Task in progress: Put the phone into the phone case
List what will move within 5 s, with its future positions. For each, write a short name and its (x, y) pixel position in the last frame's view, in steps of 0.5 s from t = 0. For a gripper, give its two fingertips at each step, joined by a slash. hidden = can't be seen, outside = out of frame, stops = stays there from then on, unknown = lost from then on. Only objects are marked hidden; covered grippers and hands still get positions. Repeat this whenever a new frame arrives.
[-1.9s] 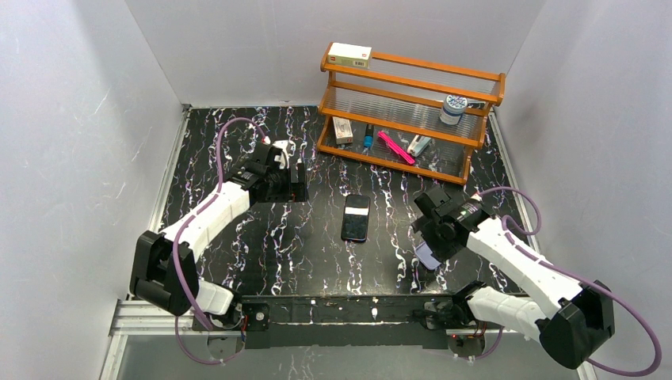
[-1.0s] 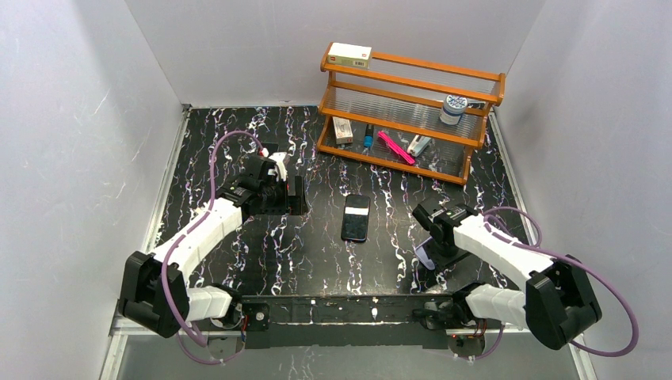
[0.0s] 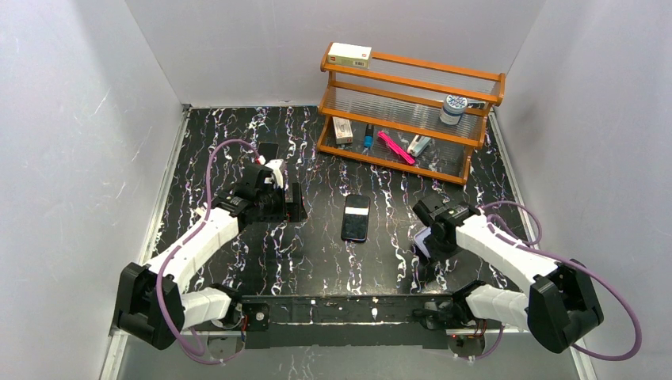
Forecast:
lavender phone case: (429, 240) (391, 200) (348, 190) (321, 216) (332, 222) (329, 231) (323, 237) stops
slim black phone: (266, 161) (266, 161) (266, 161) (266, 161) (266, 161) (266, 161) (266, 161) (266, 161) (266, 164) (271, 176) (287, 196)
robot's left gripper: (282, 216)/(308, 215) (277, 215)/(303, 214) (261, 205)/(290, 202) (253, 206)/(283, 200) (255, 205)/(284, 199) (253, 179)/(280, 170) (250, 163)/(276, 155) (254, 165)/(279, 160) (258, 167)/(277, 163) (266, 184)/(284, 178) (280, 199)/(298, 196)
robot's right gripper: (434, 256)/(434, 256) (408, 217)/(408, 217) (345, 221)/(345, 221) (332, 237)/(332, 237) (348, 241)/(348, 241) (347, 247)/(347, 247) (331, 256)/(336, 257) (323, 244)/(343, 249) (326, 238)/(350, 246) (332, 228)/(356, 235) (354, 198)/(373, 206)

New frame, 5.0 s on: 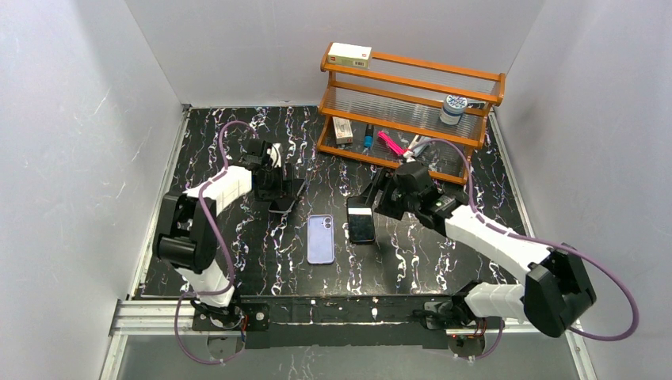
slim black phone: (288, 196) (298, 207) (299, 209) (299, 209) (299, 209) (302, 211) (304, 214) (304, 215) (305, 216) (307, 213) (313, 218)
robot's left gripper: (279, 199)/(297, 197) (295, 198)/(303, 198) (285, 200)/(310, 201) (290, 202)/(315, 207) (289, 208)/(313, 214) (296, 210)/(313, 216) stops
robot's right gripper: (355, 200)/(374, 209) (330, 190)/(345, 192) (329, 183)/(345, 183) (343, 185)/(361, 187) (347, 188)/(365, 190) (345, 189)/(363, 192) (346, 182)/(362, 188) (332, 181)/(345, 187) (322, 191)/(334, 198) (314, 197)/(325, 204) (319, 205)/(320, 206)

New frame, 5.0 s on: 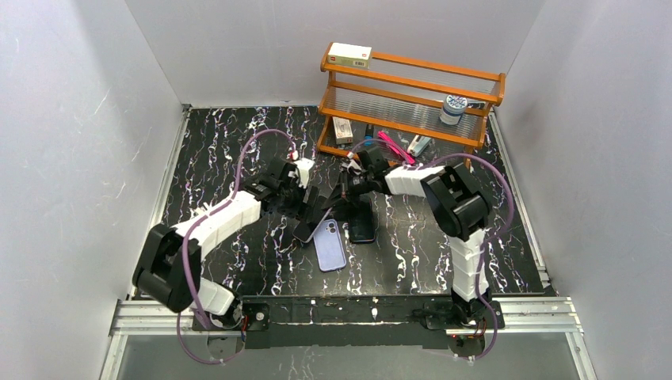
slim black phone: (314, 218) (333, 198) (341, 177) (343, 173) (344, 176) (348, 186) (355, 205) (352, 232) stops
robot's left gripper: (295, 208)/(314, 215) (305, 200)/(324, 190) (320, 184)/(323, 166) (325, 176)/(326, 165) (328, 176)/(328, 176) (329, 177)/(329, 177) (340, 203)/(340, 203) (339, 219)/(339, 219) (338, 221)/(339, 221) (338, 221)/(338, 221) (321, 195)/(337, 194)
robot's right gripper: (323, 208)/(324, 208) (348, 192)/(348, 193) (361, 174)/(361, 175) (358, 178)/(358, 179) (362, 183)/(362, 184) (360, 204)/(365, 211) (369, 207)/(383, 209) (357, 225)/(365, 222) (356, 227)/(363, 224) (357, 236)/(357, 236) (356, 236)/(357, 236)

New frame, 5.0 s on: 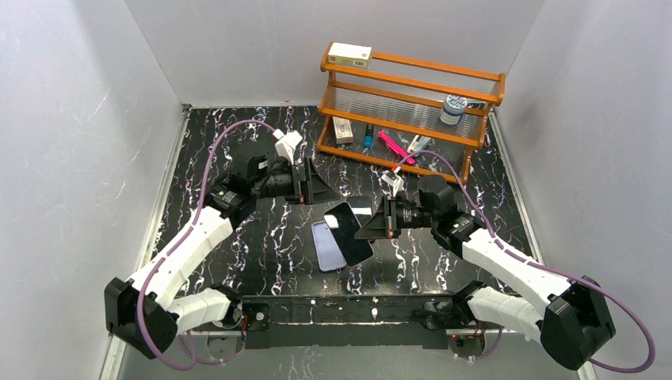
slim black phone: (349, 234) (350, 232) (334, 242) (330, 242) (327, 242) (326, 242) (324, 242) (331, 245) (335, 247) stops
robot's left gripper: (324, 196)/(339, 196) (296, 207)/(317, 201) (300, 236)/(313, 227) (306, 243)/(314, 235) (309, 244)/(315, 238) (311, 248)/(314, 245) (314, 248)/(316, 246) (314, 248)/(316, 245) (315, 244)/(318, 241) stops
robot's right gripper: (356, 235)/(356, 235) (354, 236)/(354, 236) (340, 244)/(341, 245) (335, 243)/(335, 243) (333, 244)/(333, 244) (330, 245)/(331, 245) (329, 245)/(331, 246) (332, 244)/(341, 247) (335, 246)/(347, 249) (339, 248)/(350, 249) (343, 248)/(352, 249)

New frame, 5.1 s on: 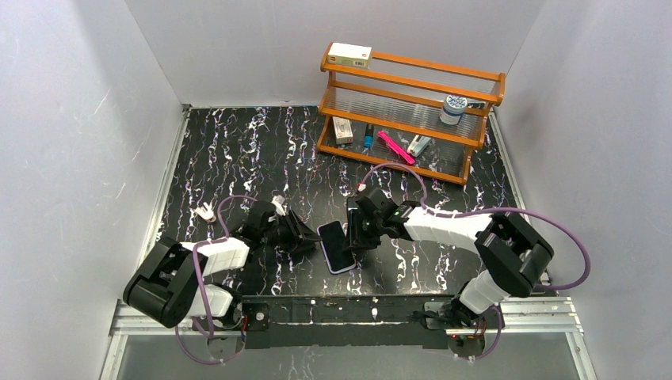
lavender phone case: (337, 247) (331, 247) (324, 248) (324, 248) (324, 248) (324, 247) (323, 247) (322, 247) (322, 247) (320, 246) (329, 216)
slim black phone: (337, 247) (331, 247) (324, 248) (324, 248) (324, 247) (324, 247) (322, 247) (321, 247) (321, 247) (320, 246) (329, 216)
robot's left gripper: (318, 244)/(322, 239) (316, 247)/(321, 243) (314, 248)/(318, 244) (314, 248)/(318, 245) (315, 250)/(317, 248) (315, 251)/(319, 248) (314, 252)/(318, 250) (314, 252)/(318, 250) (314, 253)/(317, 250) (313, 253)/(322, 246) (325, 230)/(331, 220)
robot's right gripper: (343, 248)/(352, 249) (339, 252)/(341, 252) (333, 252)/(338, 253) (328, 248)/(345, 251) (320, 244)/(338, 249) (322, 239)/(337, 247) (319, 235)/(330, 244) (325, 242)/(328, 244) (323, 242)/(329, 245) (327, 242)/(328, 243) (337, 214)/(338, 214)

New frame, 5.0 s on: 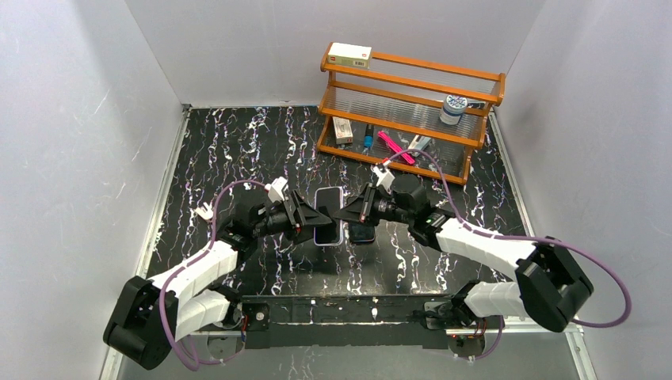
robot's left gripper: (324, 232)/(331, 222) (329, 215)/(329, 213) (329, 208)/(329, 207) (328, 206)/(328, 205) (328, 207)/(329, 206) (330, 220)/(331, 220) (331, 225)/(331, 225) stops
robot's right gripper: (336, 216)/(337, 216) (337, 210)/(338, 211) (335, 220)/(339, 225) (337, 224)/(338, 227) (337, 228)/(338, 229) (338, 217)/(345, 220) (343, 213)/(350, 214) (345, 207)/(349, 207) stops

